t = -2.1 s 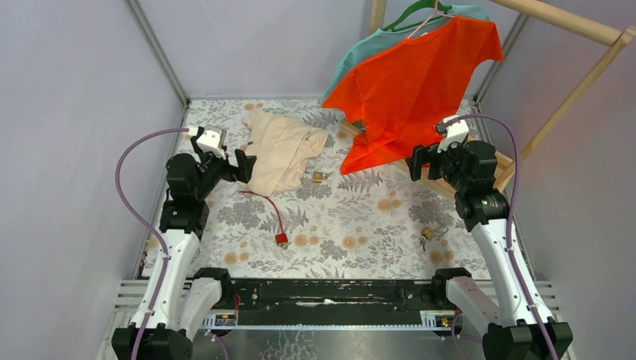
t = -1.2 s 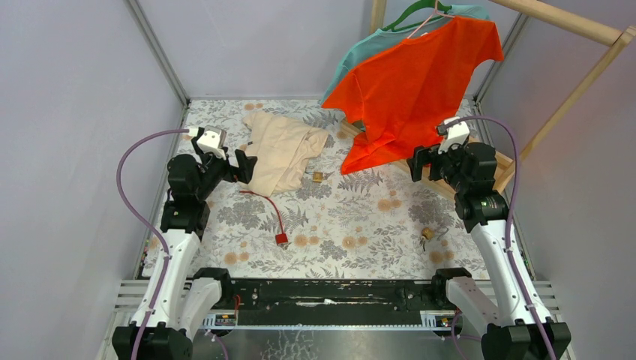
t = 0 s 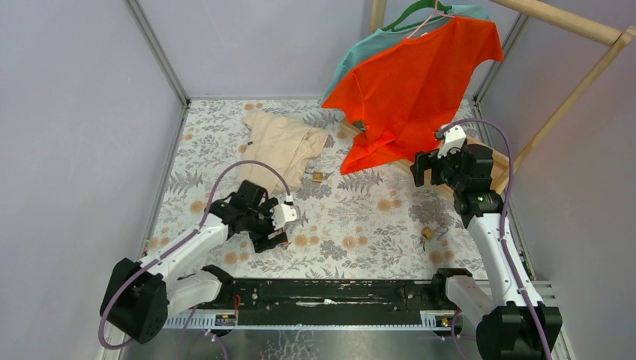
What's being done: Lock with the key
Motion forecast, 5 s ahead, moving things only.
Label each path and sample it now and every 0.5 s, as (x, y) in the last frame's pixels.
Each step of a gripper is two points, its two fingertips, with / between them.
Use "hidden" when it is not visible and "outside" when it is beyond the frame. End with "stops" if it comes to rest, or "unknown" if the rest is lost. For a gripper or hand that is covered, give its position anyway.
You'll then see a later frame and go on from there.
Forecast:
red cable padlock: (273, 219) (273, 219) (285, 202) (305, 176) (312, 167) (312, 164) (320, 170) (335, 181) (346, 189) (346, 198) (347, 201)
small silver keys: (285, 246) (285, 246) (298, 224) (319, 190) (327, 182) hidden hidden hidden hidden hidden hidden
left gripper: (286, 237)/(278, 228) (291, 237)/(282, 231) (302, 216)/(294, 210) (317, 188)/(311, 181) (323, 182)/(319, 174) (322, 183)/(318, 175) (321, 190)/(316, 178) (314, 195)/(309, 178) (306, 193)/(303, 177) (308, 190)/(307, 177) (310, 187)/(308, 180)
right gripper: (417, 186)/(410, 166) (417, 187)/(409, 167) (404, 184)/(393, 167) (363, 177)/(354, 167) (329, 176)/(327, 170) (324, 179)/(323, 173) (331, 186)/(330, 179) (349, 196)/(347, 189) (365, 207)/(363, 199) (368, 216)/(367, 208) (369, 219)/(367, 211)

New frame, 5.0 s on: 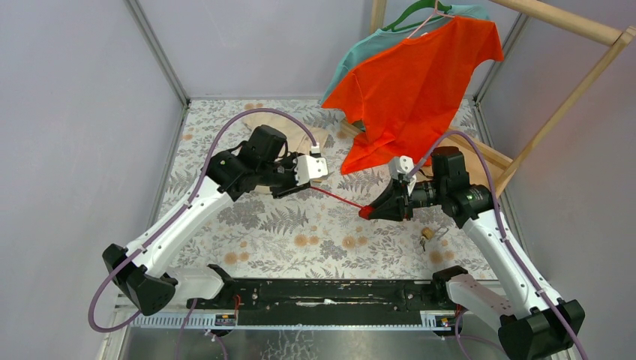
red cable padlock: (347, 201) (345, 190) (342, 169) (344, 164) (344, 164) (344, 166) (344, 167) stops
left gripper: (310, 187)/(308, 180) (311, 181)/(310, 176) (327, 171)/(326, 165) (336, 166)/(335, 162) (336, 165)/(335, 161) (337, 167)/(336, 163) (338, 169)/(337, 165) (338, 174)/(337, 170) (339, 175)/(338, 171) (343, 177)/(342, 173) (344, 179)/(343, 175)
right gripper: (369, 219)/(367, 211) (364, 211)/(362, 203) (352, 191)/(350, 184) (349, 186)/(348, 180) (351, 188)/(349, 181) (351, 190)/(349, 183) stops

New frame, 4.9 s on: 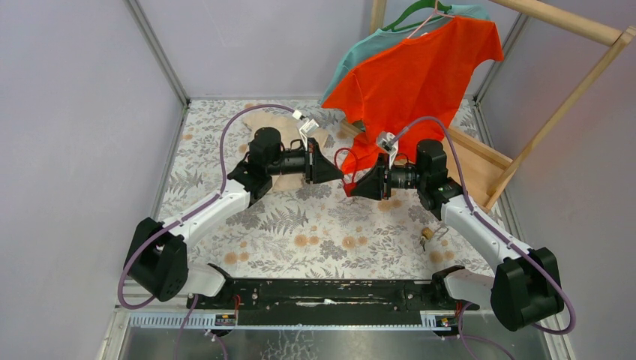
red cable padlock: (347, 173) (344, 166) (342, 165) (340, 167) (338, 169) (336, 168) (332, 163) (332, 163) (332, 162) (329, 160) (325, 158)
small silver keys: (351, 200) (351, 194) (348, 193) (347, 194) (346, 197) (345, 196) (344, 192) (343, 193) (342, 192) (341, 190) (339, 187)
left gripper: (344, 177)/(343, 173) (344, 186)/(343, 181) (345, 189)/(343, 183) (344, 191)/(342, 185) (343, 191)/(341, 185) (341, 189)/(339, 183) (338, 184)/(336, 179) (338, 184)/(336, 179) (337, 183)/(335, 178) stops
right gripper: (352, 196)/(351, 189) (351, 190)/(350, 183) (348, 190)/(348, 183) (347, 191)/(347, 184) (346, 193)/(346, 186) (345, 194)/(346, 185) (343, 193)/(347, 179) (343, 190)/(346, 179) stops

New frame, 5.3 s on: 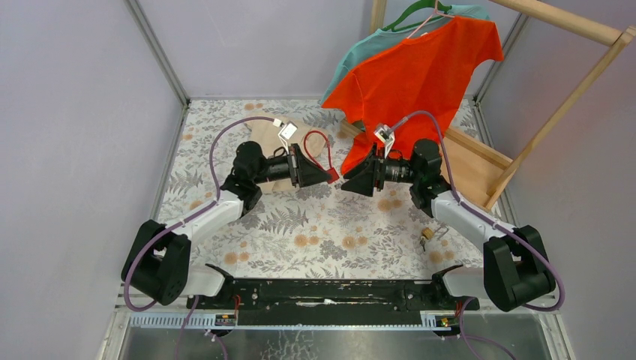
right gripper: (341, 188)/(344, 177) (337, 188)/(339, 180) (334, 188)/(335, 183) stops

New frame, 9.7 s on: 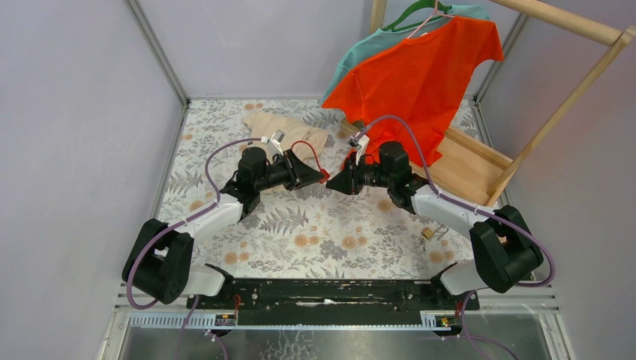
red cable padlock: (311, 161) (311, 161) (311, 161) (311, 161) (310, 161) (309, 160) (305, 161) (294, 157) (286, 155) (277, 147) (266, 162)
left gripper: (323, 179)/(321, 174) (323, 179)/(321, 174) (323, 179)/(321, 174) (323, 179)/(321, 174) (322, 178)/(320, 173) (321, 177)/(319, 172) (317, 177)/(315, 172) (307, 172)/(305, 167) (299, 169)/(297, 164) (289, 166)/(287, 160) (277, 181)/(275, 176)
right gripper: (326, 187)/(327, 183) (325, 191)/(327, 186) (325, 189)/(327, 184) (325, 186)/(326, 182) (323, 186)/(324, 182) (323, 185)/(324, 181) (319, 185)/(320, 181) (318, 189)/(319, 185) (322, 197)/(322, 193) (320, 224)/(318, 220) (316, 239)/(301, 238)

